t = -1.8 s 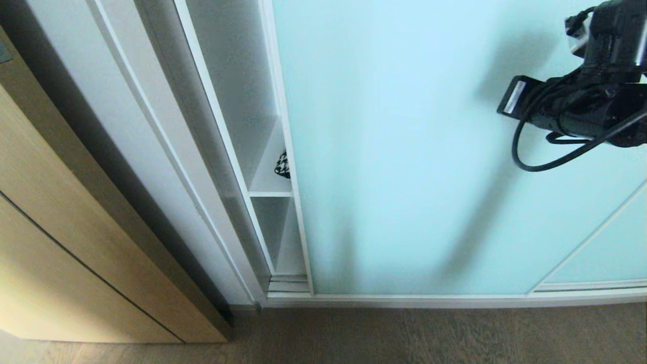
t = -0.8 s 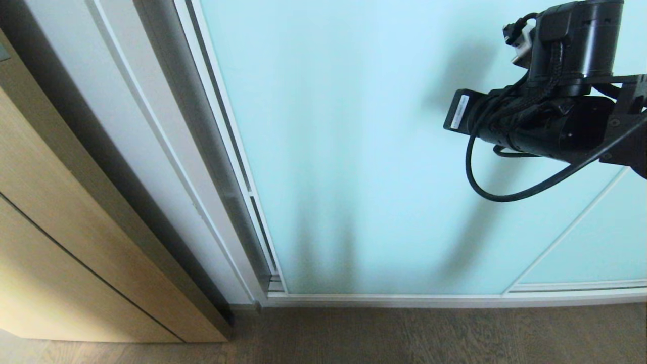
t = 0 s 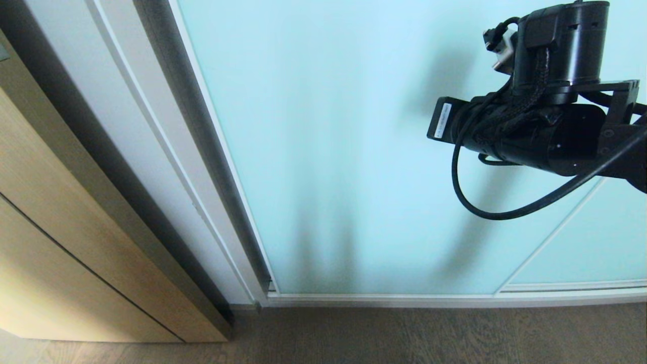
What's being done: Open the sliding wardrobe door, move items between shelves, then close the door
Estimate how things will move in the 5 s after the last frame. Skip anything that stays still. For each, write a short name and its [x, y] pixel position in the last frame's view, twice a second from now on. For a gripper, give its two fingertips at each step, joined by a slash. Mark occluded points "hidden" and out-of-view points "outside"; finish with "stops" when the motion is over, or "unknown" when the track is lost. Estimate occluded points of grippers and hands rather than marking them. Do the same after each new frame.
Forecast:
robot's right gripper: [438, 123]/[439, 123] [427, 126]/[428, 126] [434, 124]/[435, 124] [521, 90]/[523, 90] outside outside outside outside stops

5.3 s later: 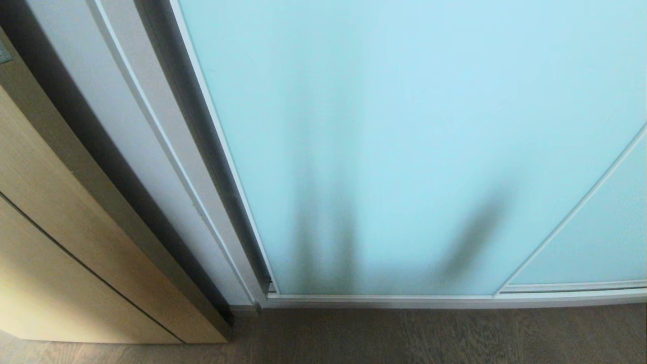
robot's left gripper: outside outside outside outside outside [50, 93]/[51, 93] [116, 108]/[117, 108] [160, 107]/[160, 107] [173, 98]/[174, 98] [187, 99]/[188, 99] [207, 112]/[208, 112]

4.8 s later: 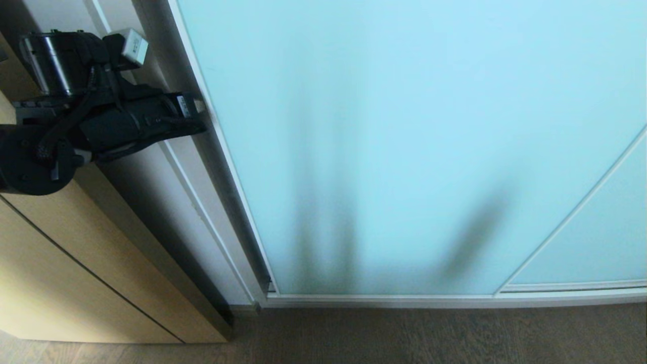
light blue sliding wardrobe door: [417, 131] [421, 132] [448, 139] [472, 144] [489, 147] [501, 149] [511, 151] [516, 152] [518, 153] [521, 154] [531, 157]
robot's left gripper: [197, 108]/[198, 108] [222, 117]/[222, 117] [248, 123]/[249, 123] [235, 101]/[236, 100] [212, 76]/[213, 76] [238, 102]/[239, 102] [289, 107]/[289, 106] [337, 112]/[337, 112] [368, 139]/[368, 139] [382, 151]/[383, 151] [401, 164]/[402, 164]

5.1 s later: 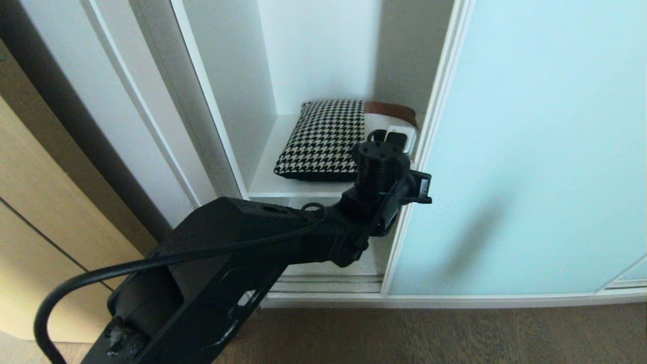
light blue sliding wardrobe door: [534, 158] [548, 165] [562, 172] [570, 182] [578, 191] [584, 200] [587, 208] stops
robot's left gripper: [407, 165]/[408, 165] [431, 172]/[432, 172] [431, 136]/[432, 136] [388, 86]/[389, 86] [182, 82]/[183, 82] [2, 180]/[4, 179] outside outside outside outside outside

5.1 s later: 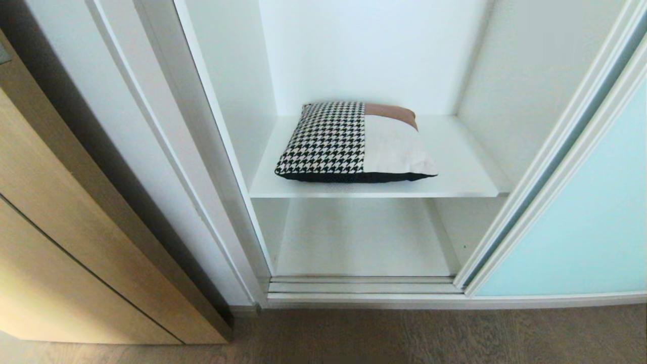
robot's right gripper: outside outside outside outside outside [624, 282]/[624, 282] outside [592, 132]/[592, 133] [473, 147]/[474, 147] [441, 176]/[442, 176] [436, 174]/[446, 188]

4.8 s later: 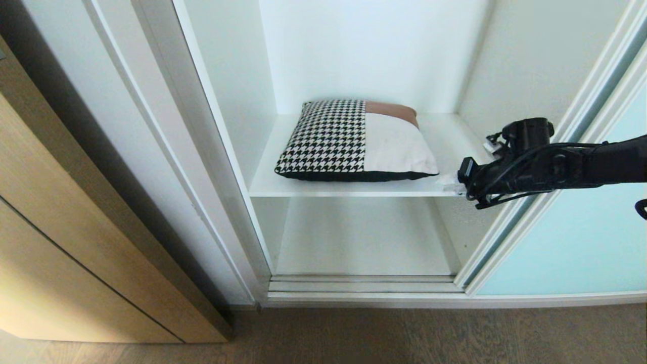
houndstooth patchwork pillow: [357, 143] [357, 143] [357, 143] [357, 143] [357, 143] [357, 142] [360, 143] [371, 148] [382, 152] [391, 155] [389, 156]
robot's right gripper: [436, 182]/[443, 190] [433, 154]/[442, 175] [427, 150]/[435, 173] [422, 148]/[429, 170] [410, 149]/[418, 170] [410, 154]/[415, 168] [414, 157]/[415, 160] [433, 170]/[434, 174] [445, 163]/[446, 166] [458, 169]/[459, 172] [456, 176]/[458, 180]

